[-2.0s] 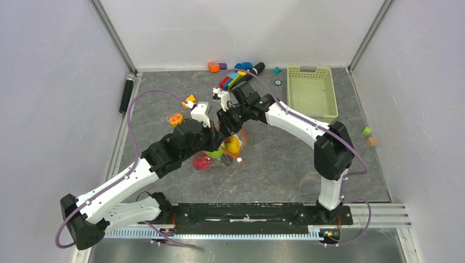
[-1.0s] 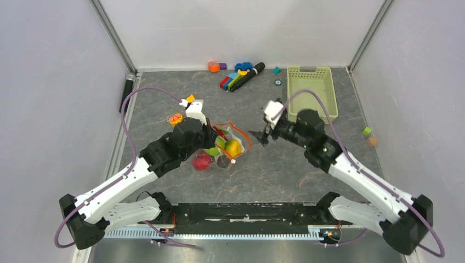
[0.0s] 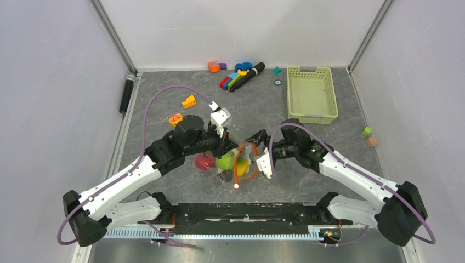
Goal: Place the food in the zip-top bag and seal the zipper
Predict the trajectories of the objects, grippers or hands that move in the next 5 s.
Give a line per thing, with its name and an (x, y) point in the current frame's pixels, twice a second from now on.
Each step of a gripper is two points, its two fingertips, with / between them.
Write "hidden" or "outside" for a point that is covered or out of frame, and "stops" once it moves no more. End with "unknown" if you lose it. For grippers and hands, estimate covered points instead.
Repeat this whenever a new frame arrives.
clear zip-top bag with orange zipper: (228, 162) (229, 155) (253, 139) (262, 132) (260, 135) (260, 135) (258, 133) (250, 126) (249, 137) stops
yellow toy fruit: (241, 167) (244, 162) (264, 149) (276, 142) (277, 141) (276, 141) (271, 139) (257, 136) (256, 145) (254, 148) (254, 149)
green toy fruit: (226, 160) (227, 153) (244, 138) (260, 128) (259, 130) (260, 129) (258, 127) (252, 120) (255, 129) stops
red toy fruit: (205, 161) (204, 161) (234, 151) (241, 150) (239, 155) (240, 155) (241, 155) hidden (226, 158) (227, 158) hidden
long white toy vegetable: hidden hidden (249, 155) (261, 143) (260, 144) (260, 145) (257, 145) (246, 144) (243, 152) (243, 156) (243, 156)
left gripper: (236, 147)/(238, 145) (224, 163)/(238, 152) (221, 172)/(240, 160) (246, 186)/(261, 169) (259, 150)/(274, 151) (261, 145)/(275, 146) (259, 143)/(268, 141) (239, 135)/(243, 134) (238, 146)/(237, 143) (239, 150)/(238, 148) (239, 150)/(238, 148)
right gripper: (245, 140)/(254, 158) (241, 137)/(244, 142) (251, 115)/(253, 117) (262, 107)/(264, 109) (262, 106)/(264, 108) (262, 107)/(264, 109) (261, 108)/(265, 113) (260, 117)/(269, 131) (251, 129)/(255, 156) (240, 138)/(244, 155) (240, 143)/(242, 151)

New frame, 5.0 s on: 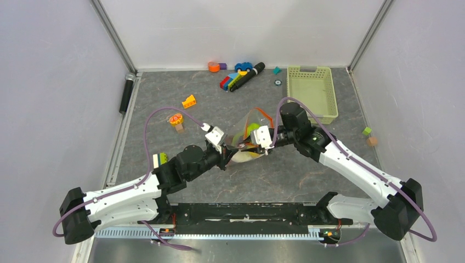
clear zip-top bag with orange zipper: (250, 138) (249, 140) (248, 142) (247, 147) (246, 151) (247, 151) (246, 152) (245, 152) (244, 152) (241, 153) (237, 152)
yellow toy fruit: (254, 149) (253, 151) (252, 153) (252, 154) (253, 155) (251, 155) (251, 154) (249, 153) (246, 153) (243, 153) (241, 151)
green toy fruit: (254, 131) (255, 136) (256, 141) (257, 143) (259, 146) (256, 148) (256, 148) (256, 147) (255, 147) (253, 147) (250, 146)
red toy fruit: hidden hidden hidden hidden (224, 159) (223, 160) (222, 162) hidden hidden hidden (214, 162)
long white toy vegetable: (243, 156) (241, 157) (238, 158) (237, 159) (236, 161) (239, 162) (238, 162) (236, 161) (233, 161) (230, 161) (229, 160)
left gripper: (239, 150)/(238, 148) (237, 152)/(236, 149) (234, 152)/(233, 150) (232, 151)/(231, 149) (230, 150)/(229, 148) (239, 155)/(231, 144) (239, 150)/(235, 144) (234, 149)/(232, 146) (229, 150)/(226, 147) (224, 148)/(222, 146) (222, 146)/(220, 144)
right gripper: (240, 144)/(242, 150) (238, 144)/(240, 148) (237, 144)/(238, 146) (238, 140)/(240, 142) (240, 136)/(242, 138) (237, 139)/(238, 141) (237, 141)/(238, 143) (236, 141)/(238, 143) (236, 140)/(238, 142) (236, 139)/(238, 141) (238, 136)/(239, 139)

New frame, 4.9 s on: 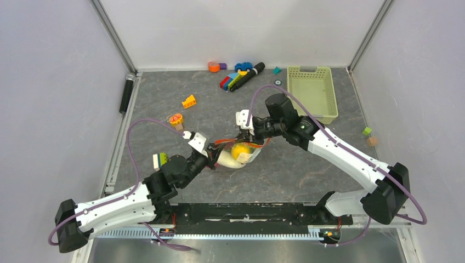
clear zip-top bag with orange zipper: (238, 153) (232, 152) (230, 150) (229, 148) (228, 147) (227, 146) (226, 145) stops
yellow toy fruit: (241, 151) (238, 148) (235, 147) (232, 145) (230, 144) (227, 142) (225, 141) (223, 139) (222, 138) stops
green toy fruit: (251, 146) (247, 145) (245, 144) (243, 144) (242, 144) (241, 144) (240, 143) (238, 143) stops
red toy fruit: (214, 162) (212, 163) (211, 161) (211, 159) (210, 157) (210, 156) (209, 155) (209, 154) stops
long white toy vegetable: (229, 160) (228, 158) (227, 157) (225, 156) (224, 156) (223, 155) (221, 154) (220, 152) stops
left gripper: (222, 147)/(220, 145) (220, 144)/(218, 142) (217, 141)/(215, 140) (214, 138)/(212, 137) (211, 137)/(208, 135) (208, 134)/(205, 133) (206, 133)/(203, 131) (204, 131)/(201, 130) (203, 129)/(200, 129) stops
right gripper: (238, 137)/(239, 139) (239, 134)/(240, 137) (240, 134)/(241, 136) (240, 133)/(241, 136) (240, 133)/(241, 135) (240, 132)/(242, 134) (241, 131)/(243, 133) stops

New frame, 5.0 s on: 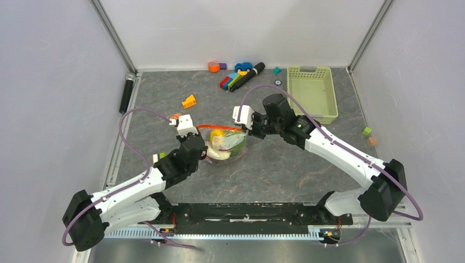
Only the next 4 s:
yellow toy fruit: (218, 137) (217, 137) (216, 136) (216, 136) (216, 136) (216, 137) (217, 139) (217, 146) (217, 147)
left gripper: (199, 129)/(196, 128) (198, 129)/(195, 128) (196, 128)/(193, 128) (195, 128)/(192, 127) (194, 128)/(192, 127) (199, 132)/(194, 126) (209, 141)/(198, 123) (198, 127)/(184, 113) (198, 130)/(185, 113)
right gripper: (243, 129)/(244, 131) (243, 128)/(244, 130) (244, 127)/(245, 129) (244, 126)/(246, 129) (246, 127)/(248, 131) (250, 124)/(254, 134) (257, 115)/(267, 129) (278, 96)/(282, 112) (287, 94)/(290, 113)

